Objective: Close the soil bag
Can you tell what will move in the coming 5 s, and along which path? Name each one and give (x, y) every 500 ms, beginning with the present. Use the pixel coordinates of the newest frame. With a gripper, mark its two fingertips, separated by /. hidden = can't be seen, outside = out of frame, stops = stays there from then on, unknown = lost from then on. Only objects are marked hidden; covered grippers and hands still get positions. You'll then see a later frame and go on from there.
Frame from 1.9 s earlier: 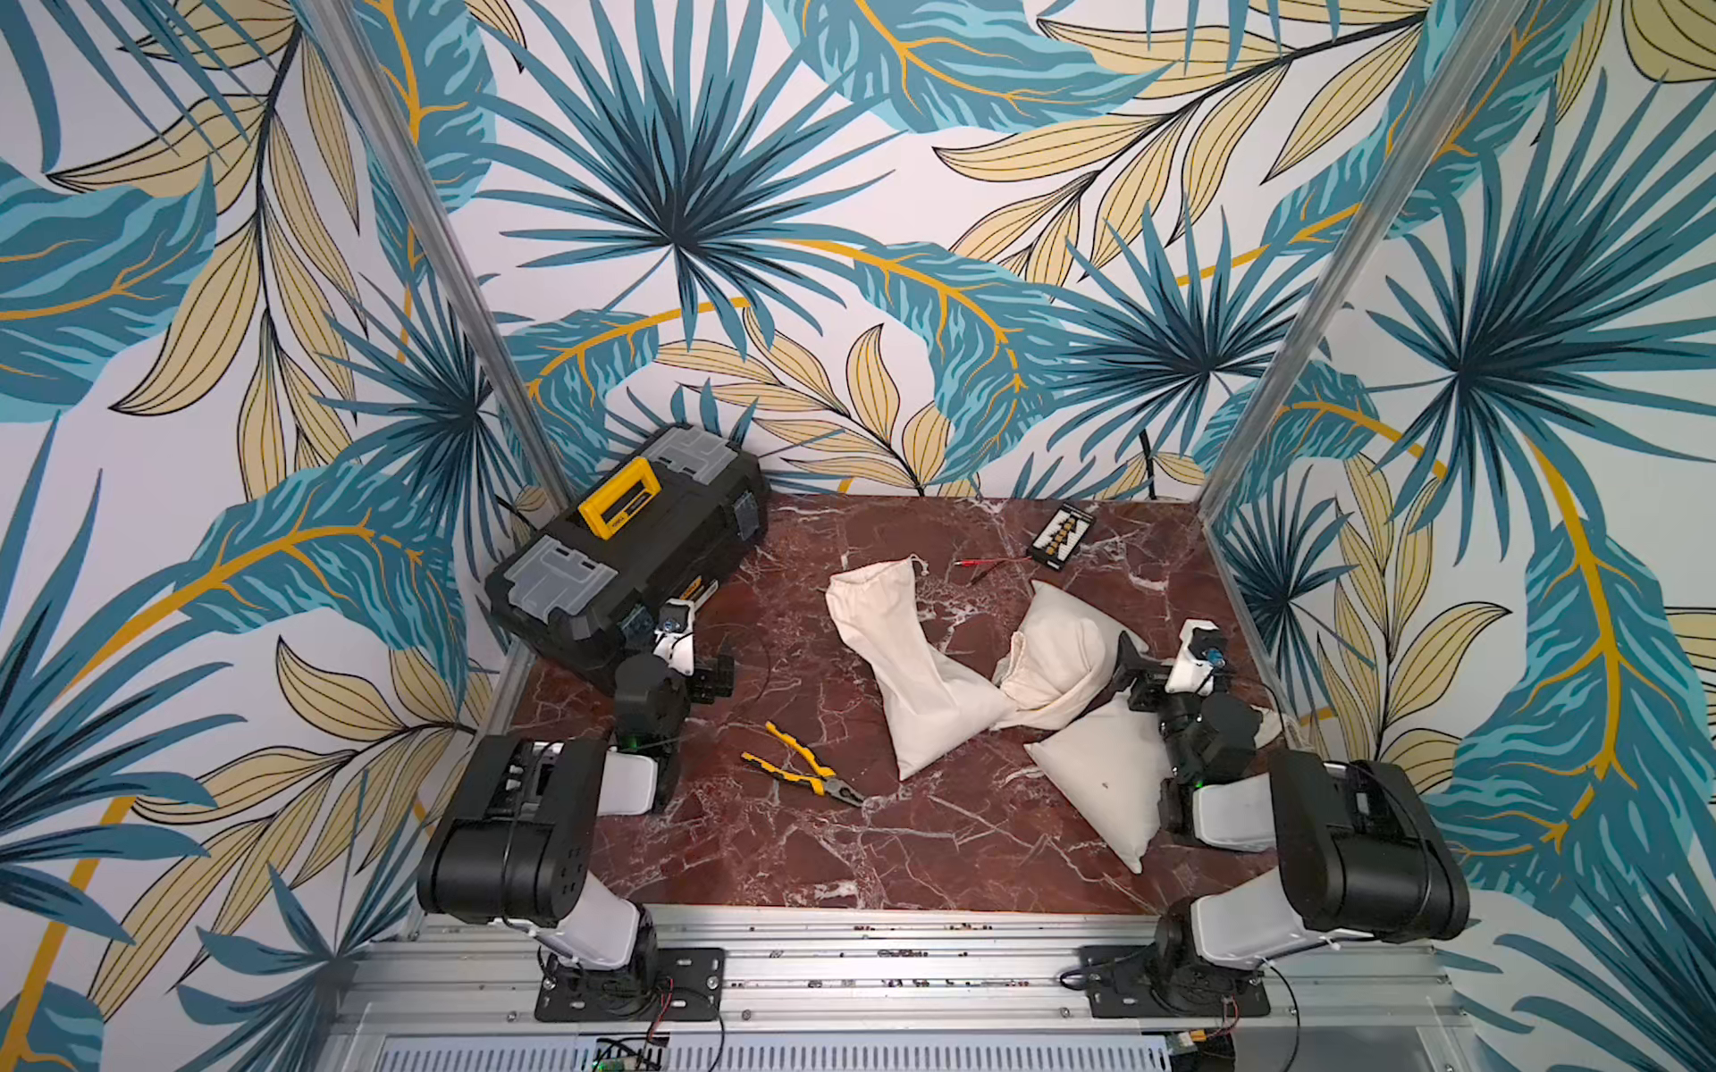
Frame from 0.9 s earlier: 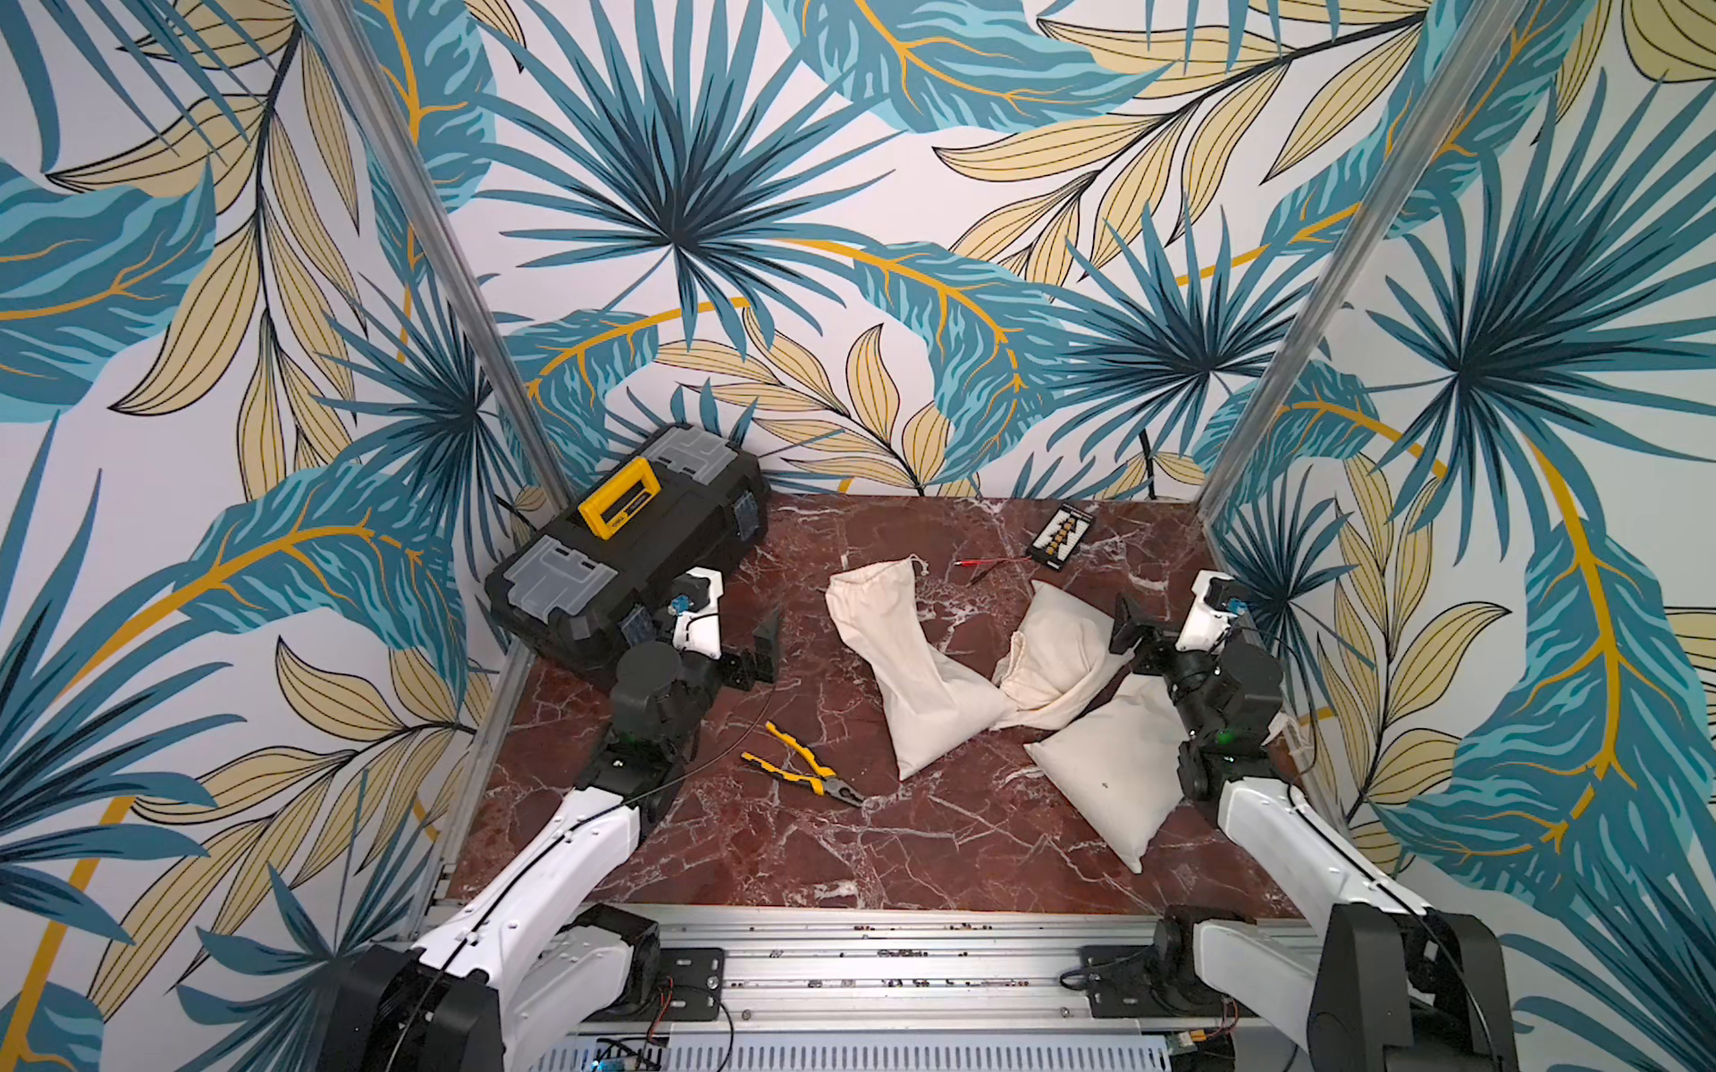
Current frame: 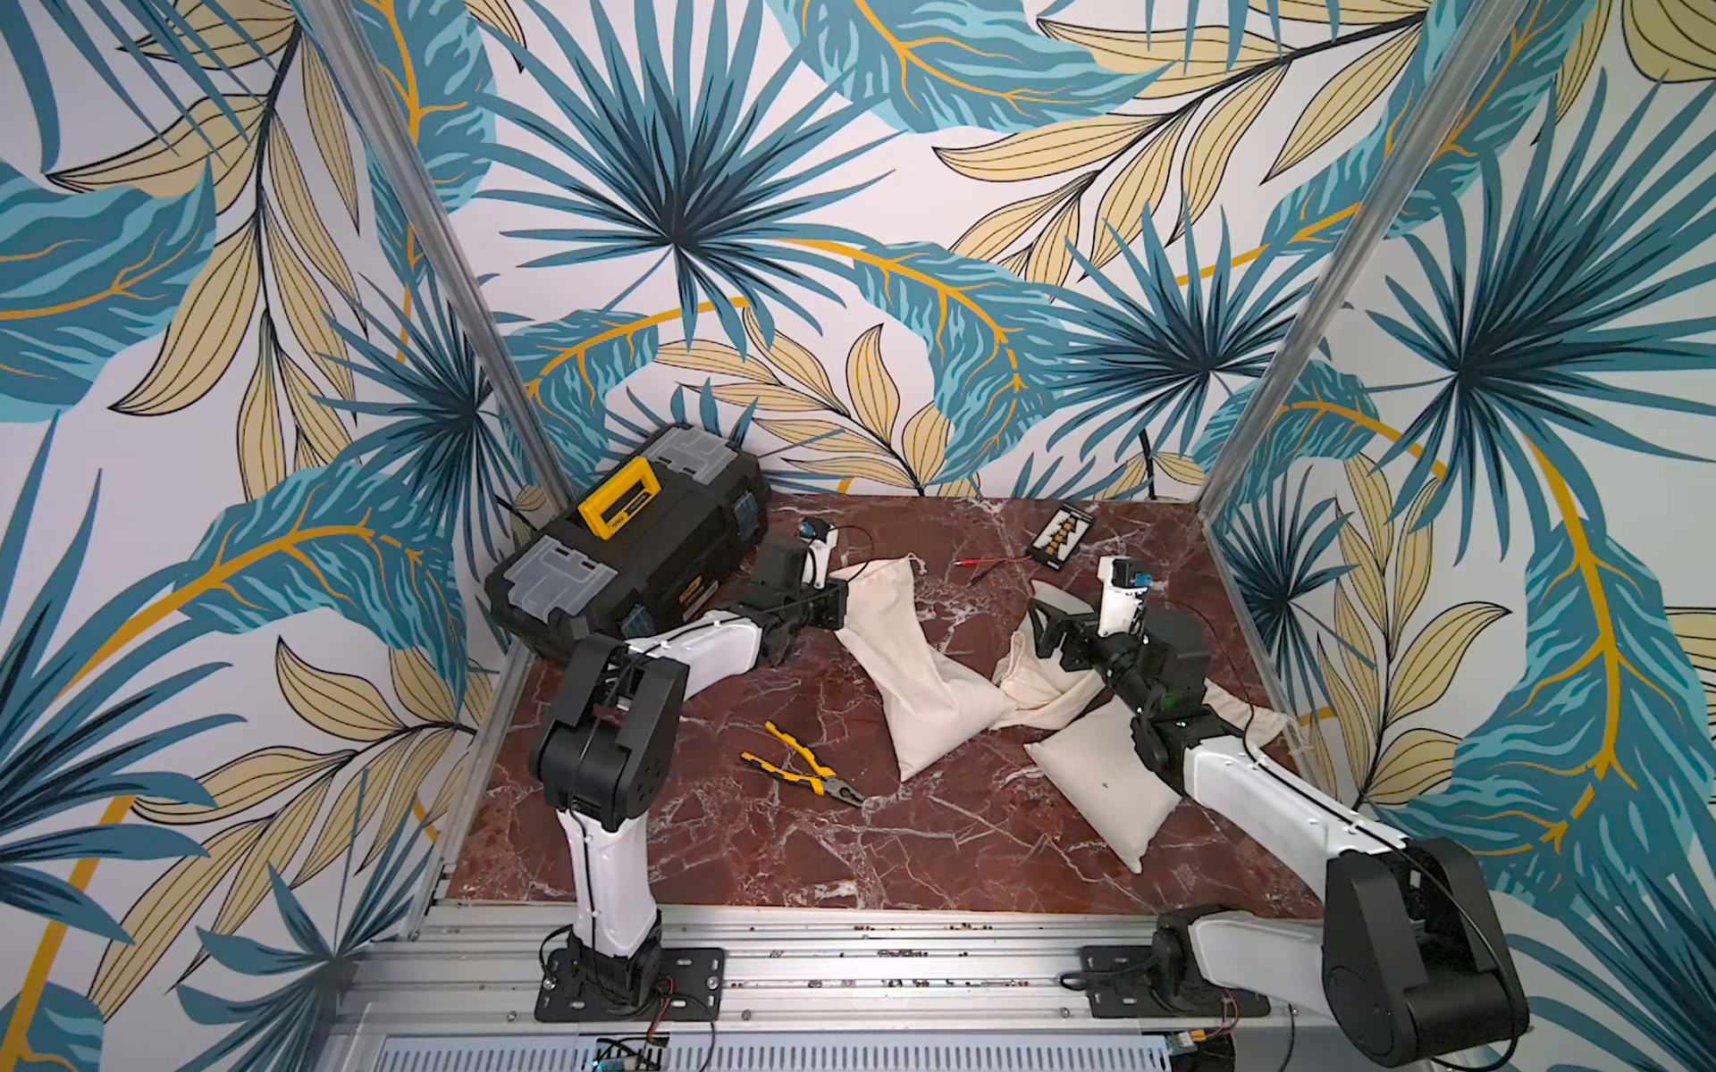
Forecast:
long cream drawstring soil bag: (914, 673) (872, 613) (876, 621) (884, 632) (883, 634) (883, 634) (899, 621) (919, 617) stops
robot's left gripper: (850, 592)/(852, 592) (880, 536)/(881, 537) (882, 553)/(883, 554) (889, 568)/(891, 570) (891, 572)/(892, 574) (860, 566)/(862, 567) (819, 545)/(848, 564) (944, 541)/(969, 574) (980, 525)/(996, 543) (980, 515)/(997, 531) (969, 514)/(976, 520)
robot's right gripper: (1027, 616)/(1087, 587) (994, 595)/(1045, 550) (965, 625)/(1005, 568) (963, 583)/(1001, 531) (963, 552)/(986, 521) (982, 534)/(983, 533) (987, 498)/(988, 497) (973, 496)/(975, 494) (972, 503)/(973, 502) (984, 501)/(985, 499) (1033, 514)/(1035, 512)

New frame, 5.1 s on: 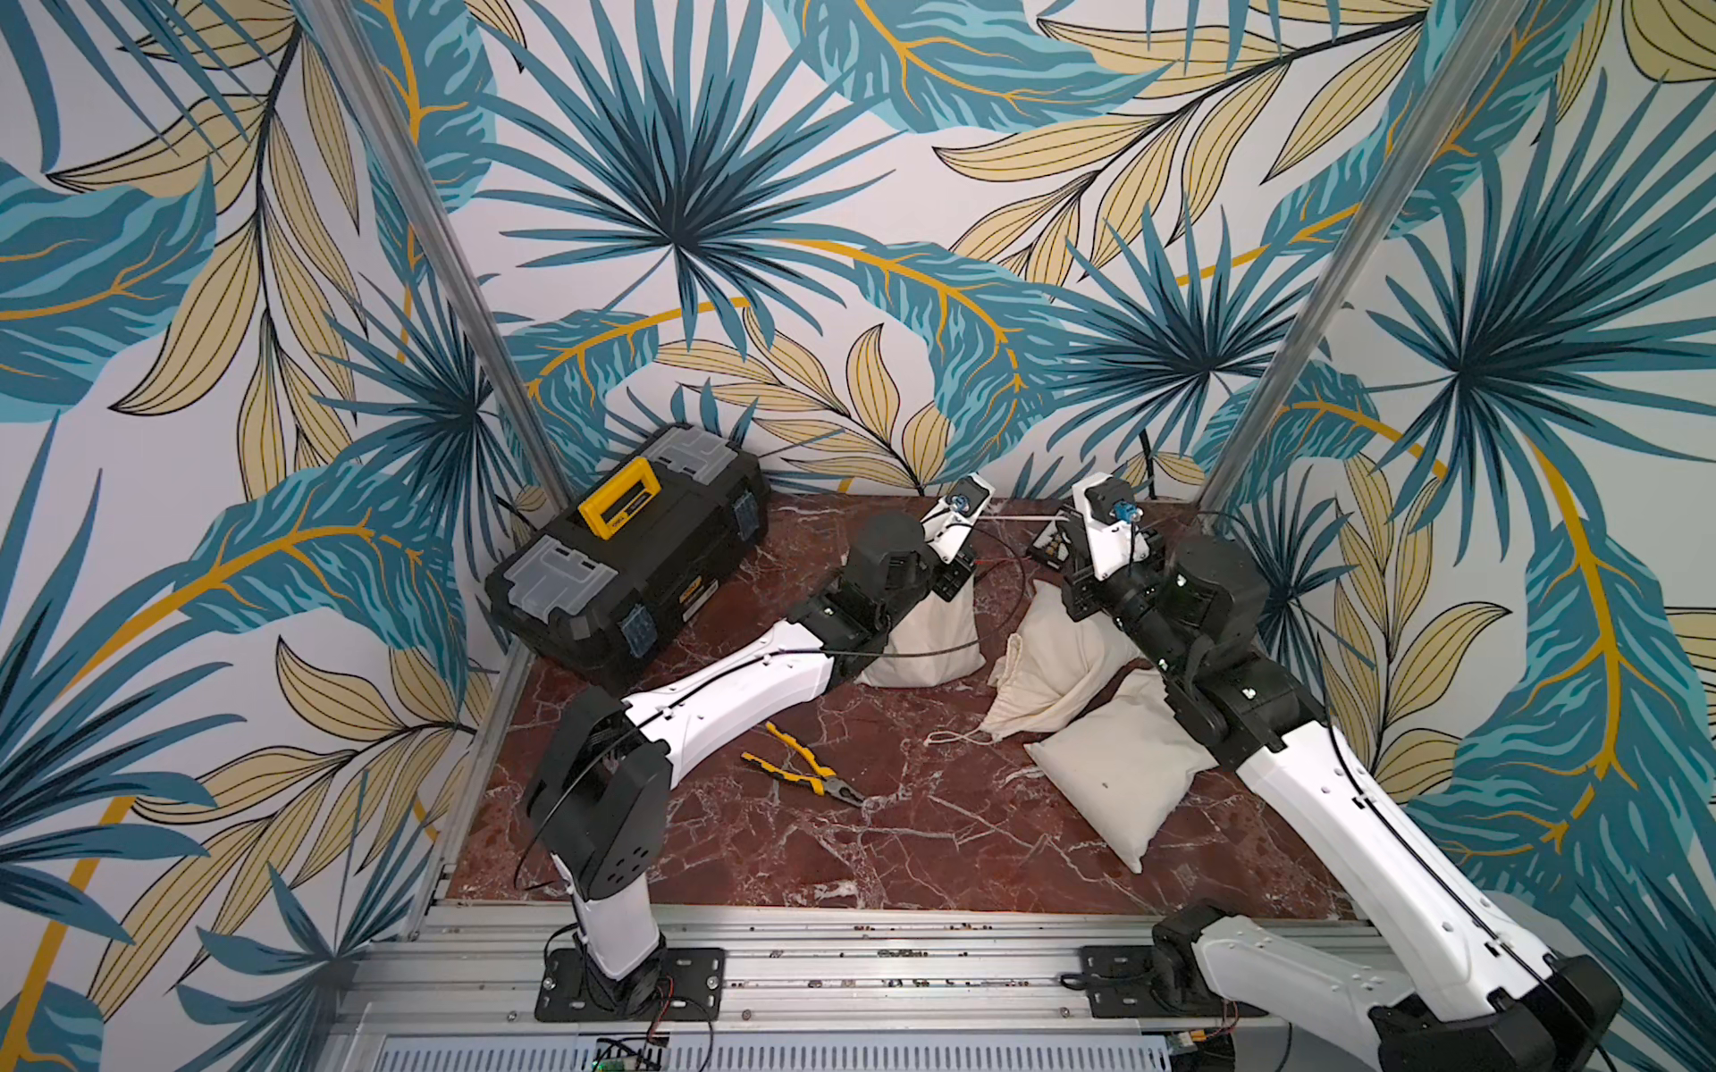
long cream drawstring soil bag: (925, 616) (925, 614) (893, 595) (812, 606) (834, 596) (817, 596) (836, 608) (834, 609) (839, 611) (879, 611) (888, 611)
robot's left gripper: (962, 513)/(971, 519) (939, 510)/(953, 518) (878, 492)/(888, 498) (836, 554)/(852, 562) (802, 564)/(804, 565) (769, 565)/(780, 568) (881, 592)/(918, 635) (954, 580)/(977, 622) (965, 612)/(968, 620) (990, 592)/(992, 597) (991, 589)/(994, 599)
robot's right gripper: (1056, 519)/(1058, 517) (1089, 543)/(1091, 542) (1047, 543)/(1048, 541) (1008, 559)/(1009, 558) (1069, 580)/(1070, 578) (1048, 598)/(1050, 596) (1049, 590)/(1051, 589) (1052, 591)/(1054, 589) (1059, 593)/(1061, 592) (1109, 630)/(1111, 629) (1121, 651)/(1123, 650)

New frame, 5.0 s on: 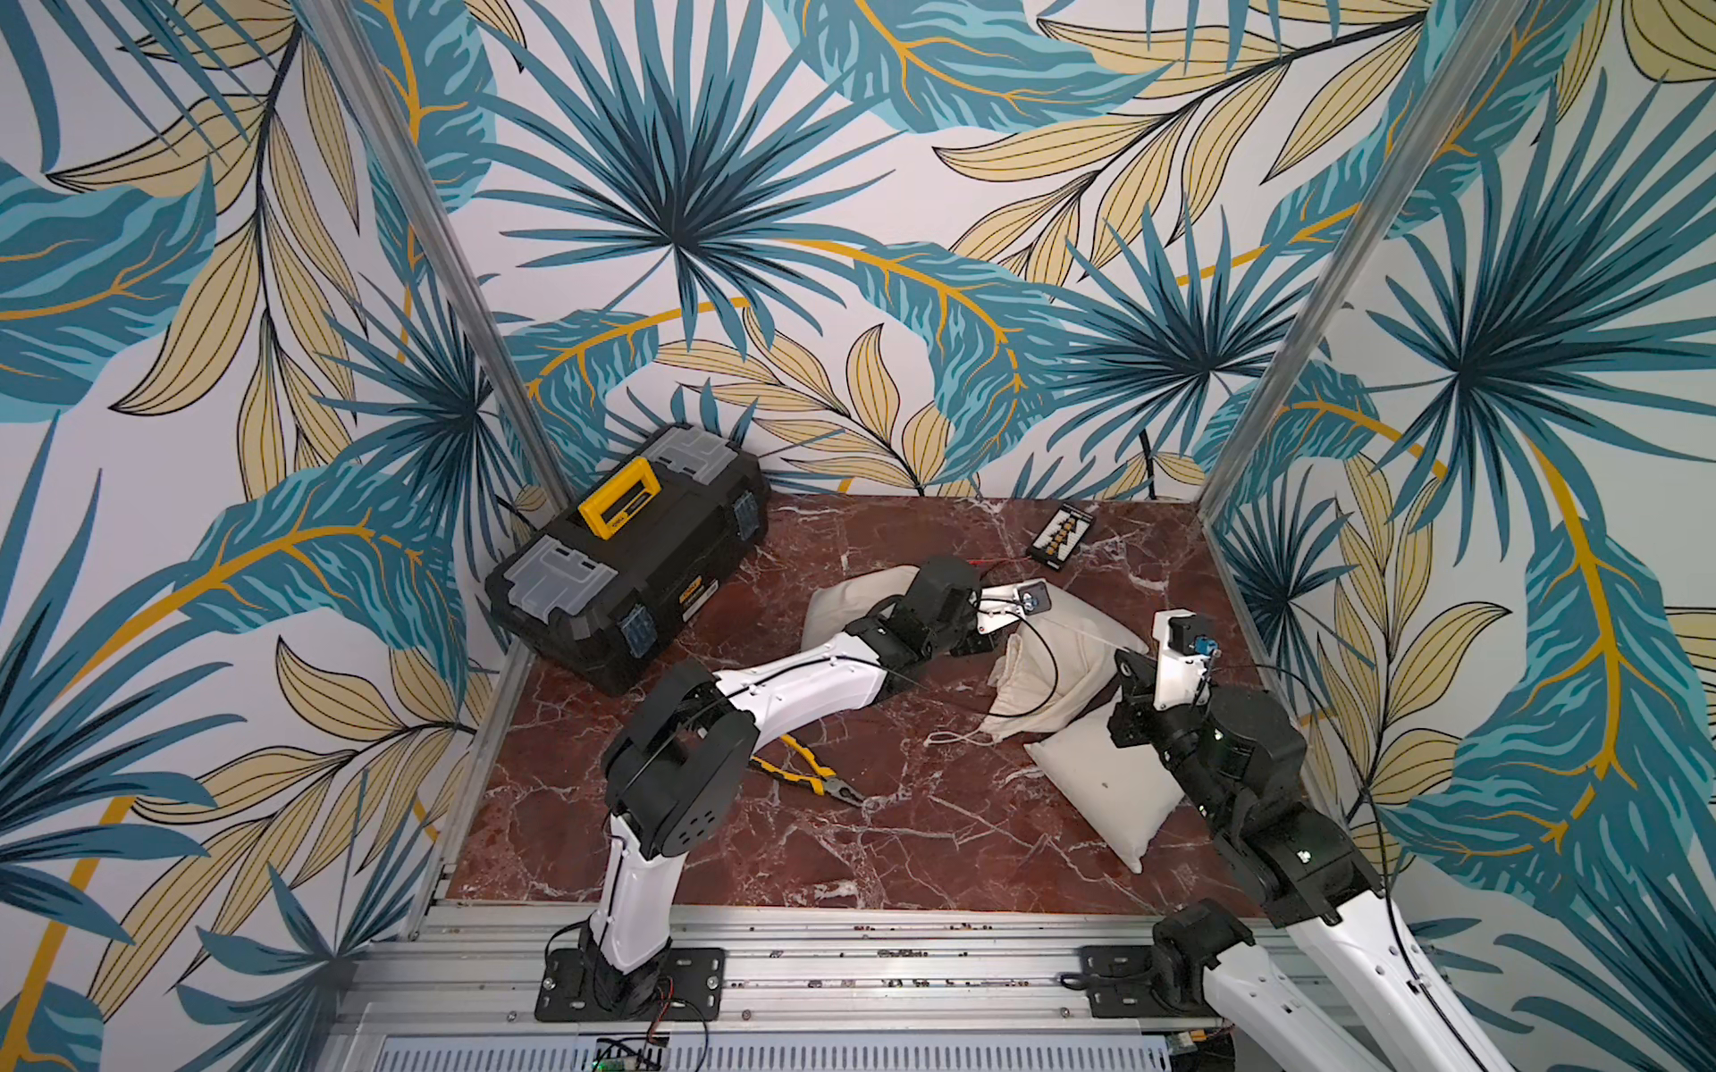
long cream drawstring soil bag: (888, 611) (890, 625) (839, 629) (820, 630) (818, 646) (820, 646) (821, 646) (832, 643) stops
robot's left gripper: (991, 589)/(994, 599) (941, 581)/(947, 592) (844, 584)/(849, 590) (869, 608)/(886, 647) (954, 597)/(964, 639) (972, 617)/(976, 642) (973, 625)/(975, 637) (977, 622)/(978, 629) stops
robot's right gripper: (1121, 651)/(1123, 650) (1131, 652)/(1133, 651) (1088, 651)/(1090, 650) (1050, 598)/(1052, 597) (1049, 591)/(1051, 590) (1057, 588)/(1058, 587) (1059, 590)/(1061, 589) (1068, 594)/(1069, 593) (1094, 643)/(1095, 642) (1090, 666)/(1091, 665) (1086, 669)/(1088, 667)

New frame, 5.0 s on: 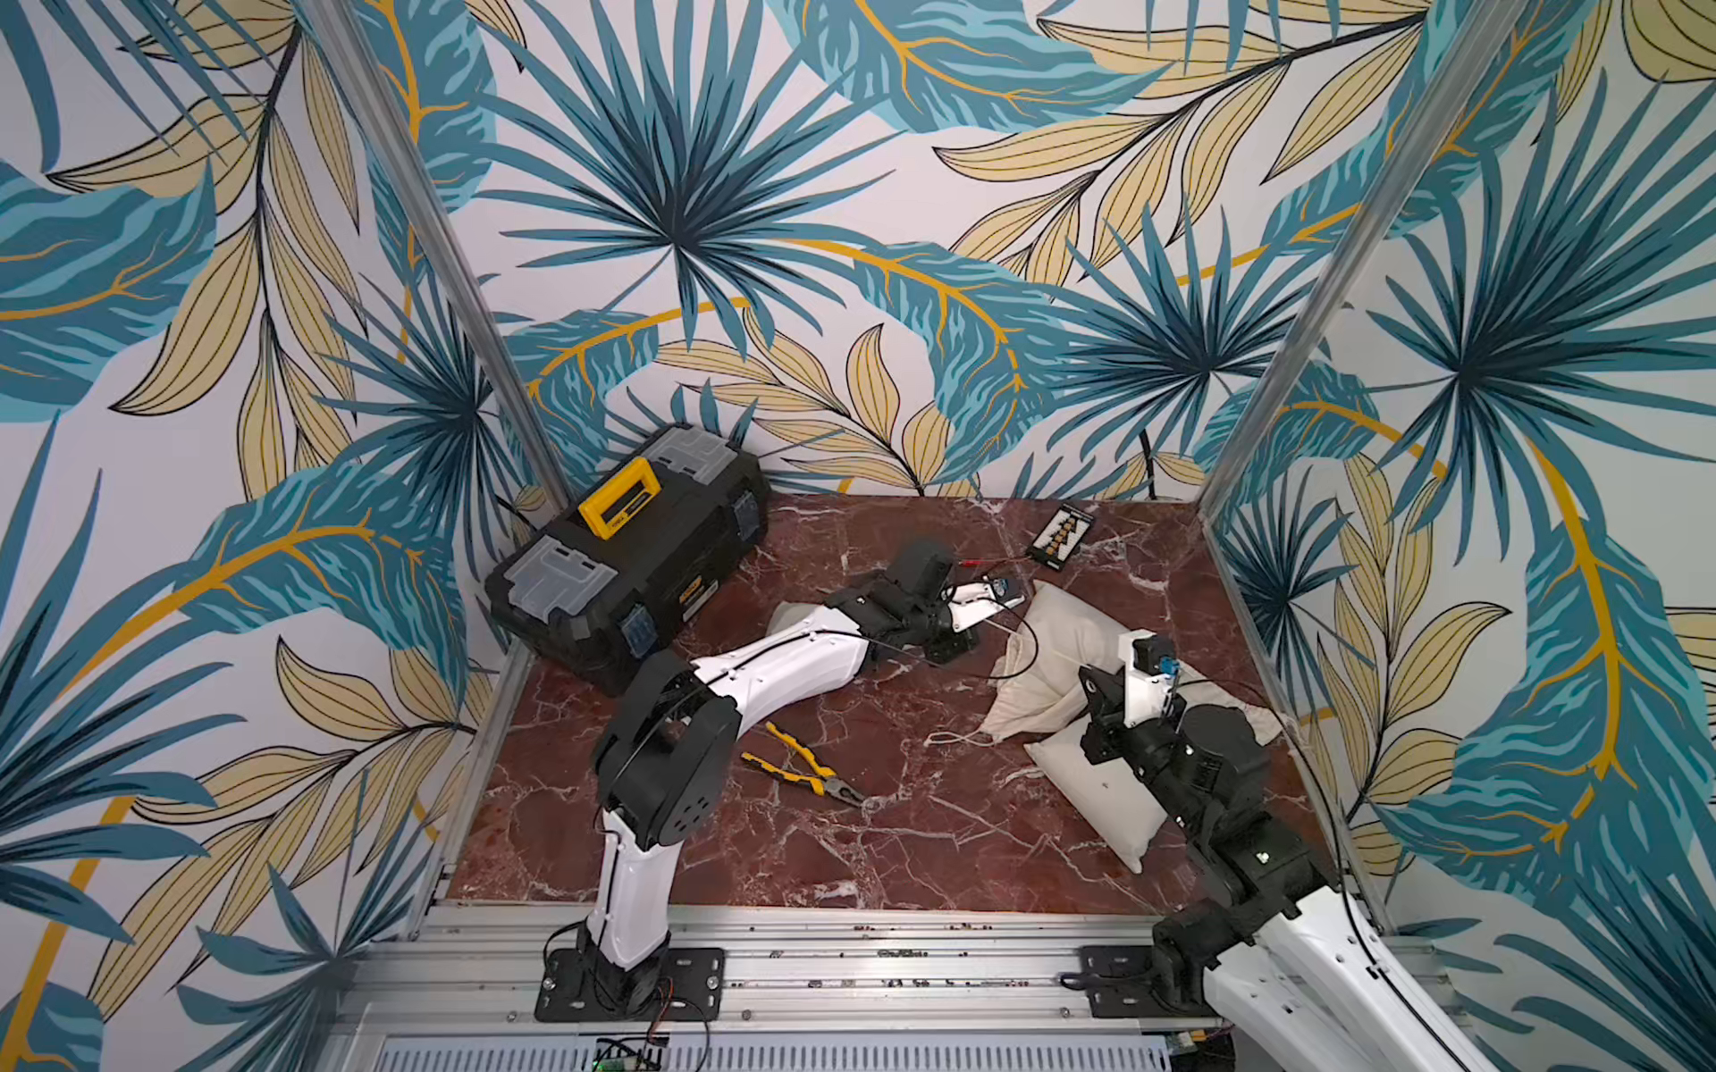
long cream drawstring soil bag: (839, 638) (834, 638) (780, 648) (749, 649) (757, 651) (756, 654) (754, 631) stops
crumpled cream drawstring soil bag: (1056, 659) (1056, 659) (1056, 659) (1056, 659) (1056, 662) (1056, 669) (1031, 661) (1025, 661) (1024, 665) (1020, 664) (934, 640)
robot's left gripper: (968, 620)/(970, 622) (953, 617)/(955, 621) (895, 600)/(897, 603) (666, 598)/(686, 606) (731, 568)/(778, 591) (771, 568)/(835, 601) (885, 616)/(937, 653) (945, 639)/(988, 669) (926, 646)/(966, 669) (988, 667)/(1001, 675) (933, 599)/(936, 600)
robot's right gripper: (1086, 669)/(1088, 667) (1082, 664)/(1083, 663) (1021, 632)/(1023, 631) (1011, 623)/(1042, 604) (1013, 661)/(1058, 635) (1011, 653)/(1011, 652) (982, 601)/(984, 600) (969, 607)/(971, 606) (970, 609)/(971, 607) (972, 606)/(973, 605) (986, 583)/(1003, 568)

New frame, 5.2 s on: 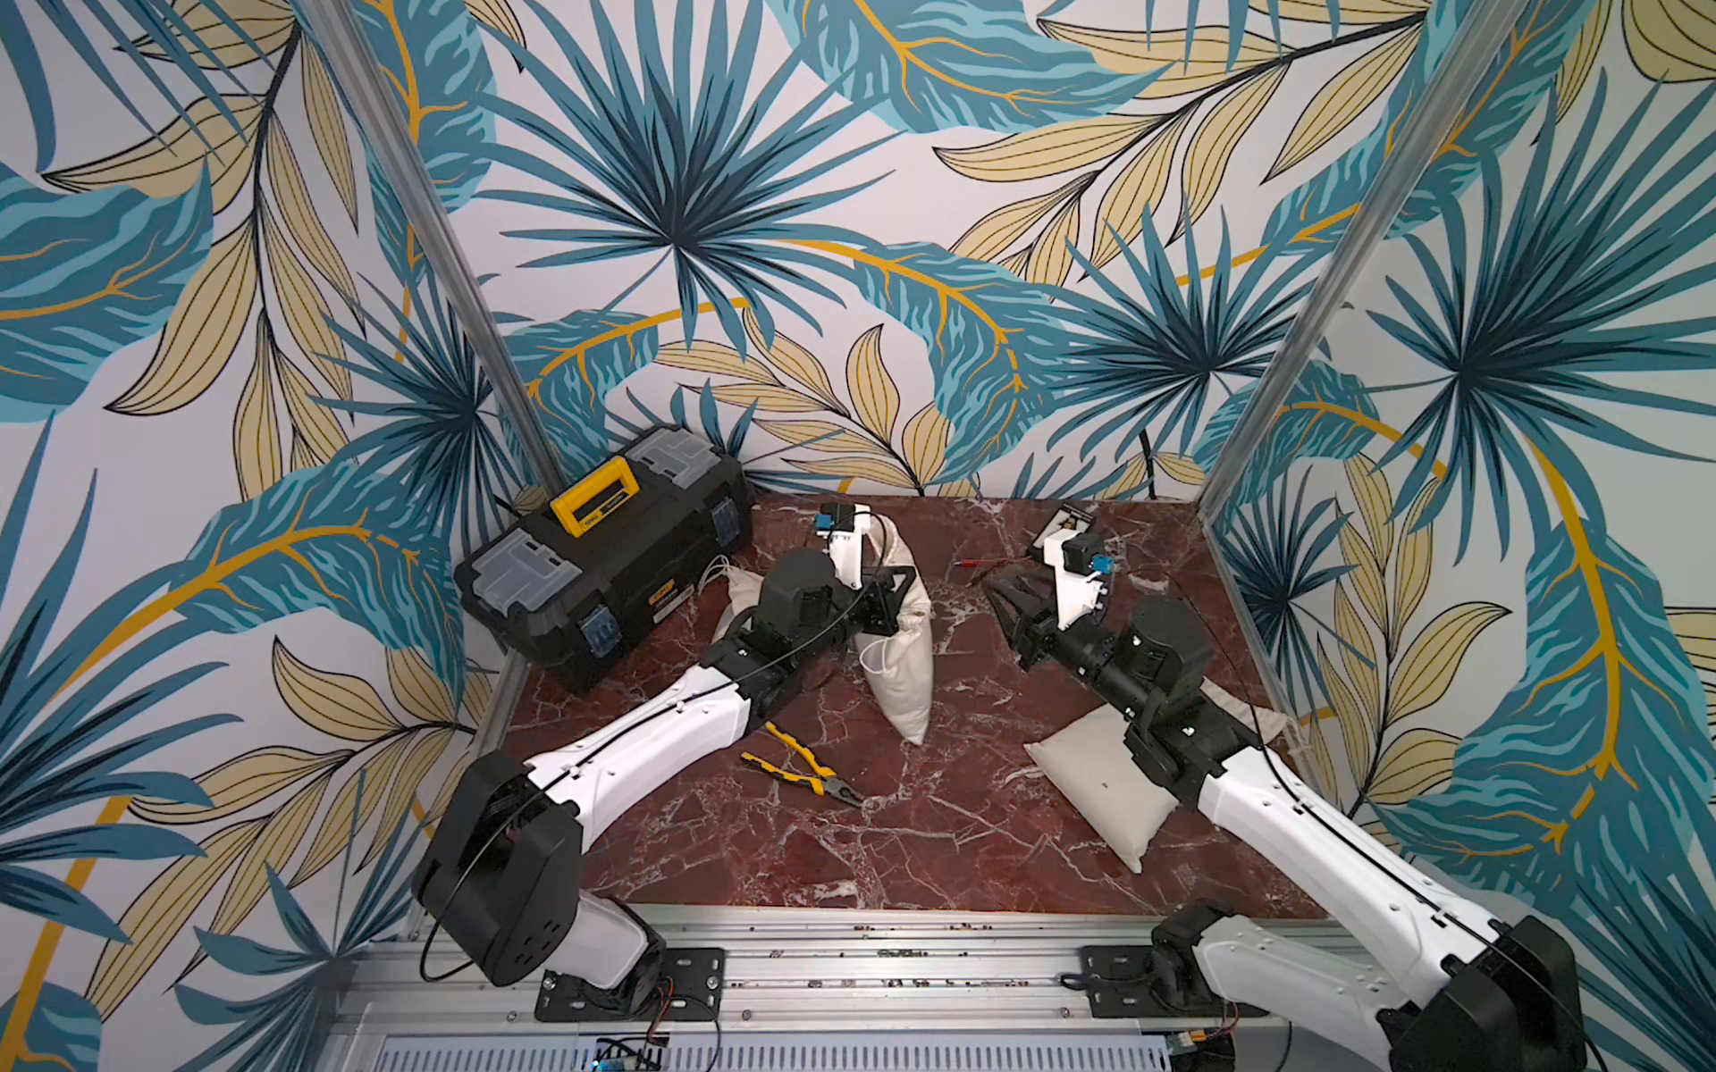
crumpled cream drawstring soil bag: (893, 630) (877, 605) (901, 597) (901, 603) (900, 607) (898, 613) (897, 612) (907, 612) (935, 608) (956, 604) (965, 600)
robot's left gripper: (914, 573)/(917, 573) (888, 545)/(891, 545) (905, 543)/(908, 543) (908, 543)/(911, 543) (895, 537)/(904, 537) (846, 540)/(881, 543) (866, 518)/(926, 568) (941, 533)/(970, 585) (913, 567)/(919, 577) (936, 561)/(965, 606) (1035, 542)/(1062, 603)
robot's right gripper: (980, 587)/(1002, 566) (952, 614)/(981, 580) (911, 647)/(937, 611) (911, 643)/(926, 622) (945, 622)/(946, 620) (1028, 569)/(1029, 568) (993, 508)/(994, 507) (992, 514)/(993, 513) (1062, 510)/(1064, 509) (1047, 523)/(1048, 521) (1044, 526)/(1046, 525)

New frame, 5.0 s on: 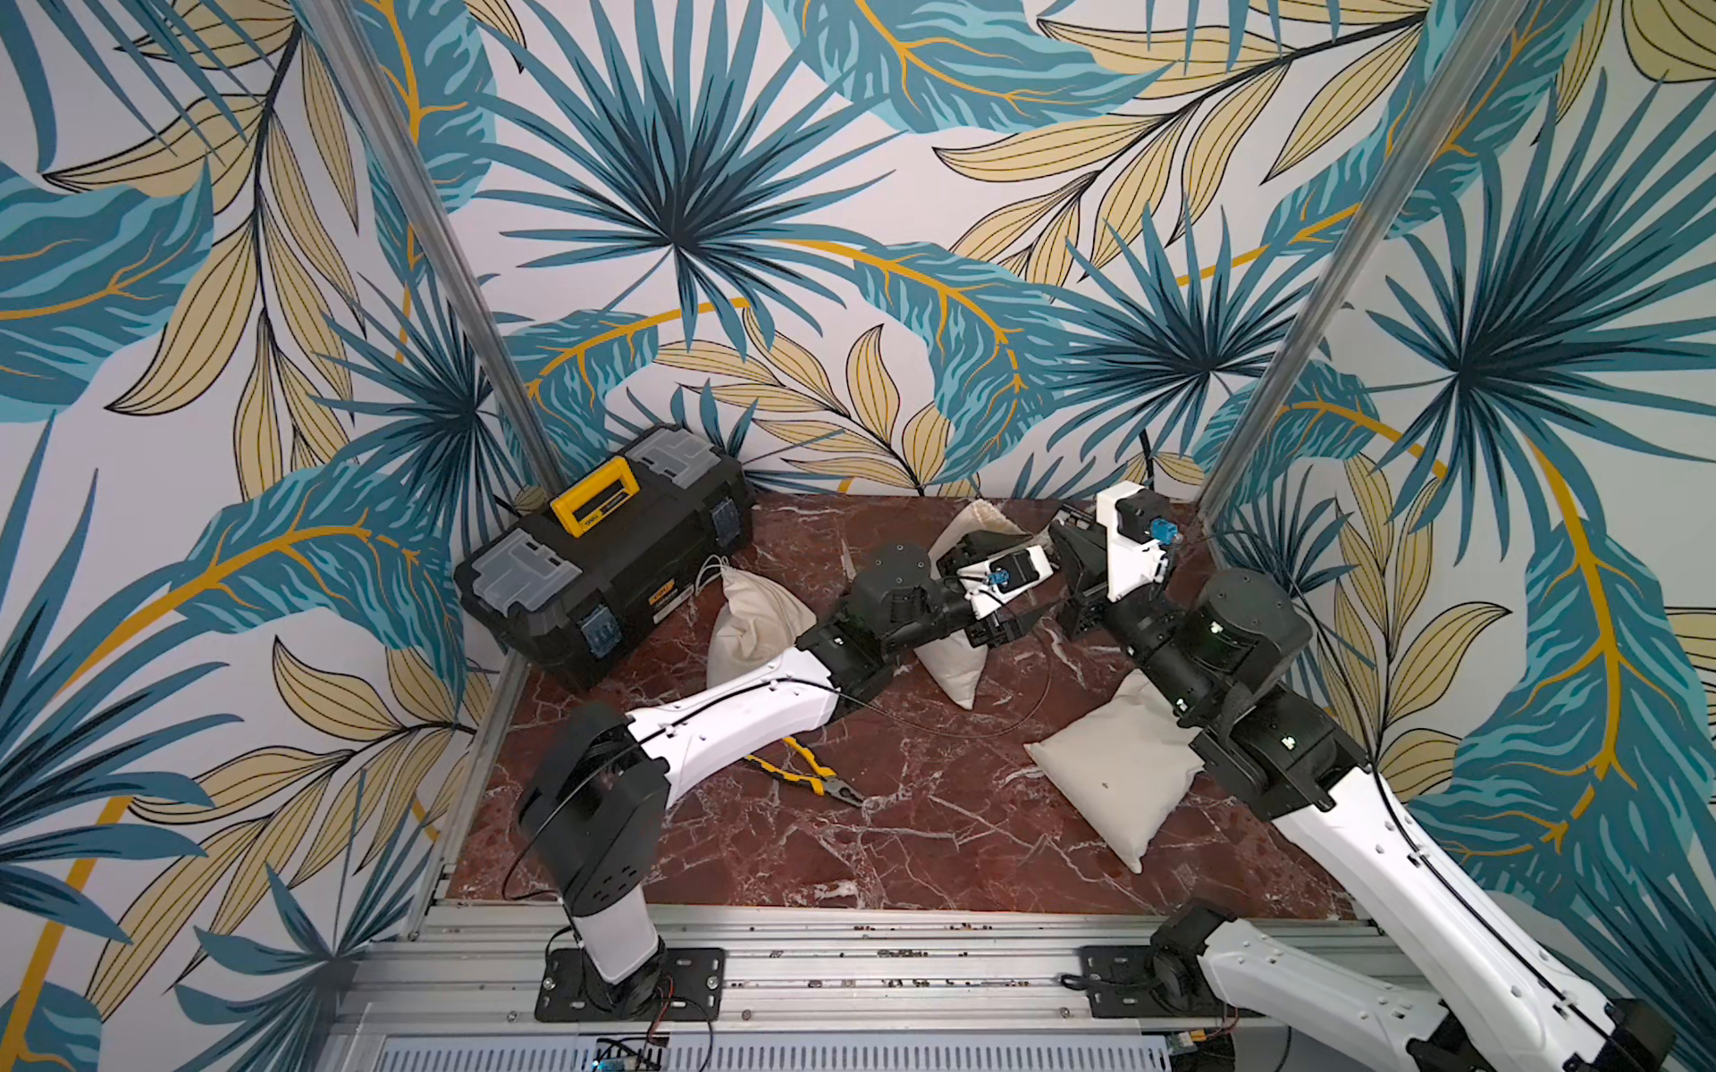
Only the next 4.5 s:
crumpled cream drawstring soil bag: (965, 600) (951, 610) (938, 619) (931, 624) (937, 624) (943, 624) (949, 622) (936, 617) (885, 623) (889, 620)
robot's left gripper: (1035, 542)/(1062, 603) (1047, 560)/(1056, 579) (1008, 585)/(1030, 629) (988, 569)/(1016, 626) (1011, 548)/(1021, 567) (1005, 546)/(1011, 553) (1015, 531)/(1021, 537) (964, 524)/(971, 529) (878, 519)/(887, 525) (907, 546)/(922, 559)
robot's right gripper: (1044, 526)/(1046, 525) (1036, 533)/(1037, 532) (1038, 538)/(1039, 537) (1036, 539)/(1037, 538) (1034, 540)/(1036, 538) (1096, 554)/(1097, 553) (1138, 602)/(1139, 601) (1132, 622)/(1133, 621) (1051, 593)/(1052, 592) (1128, 638)/(1129, 637)

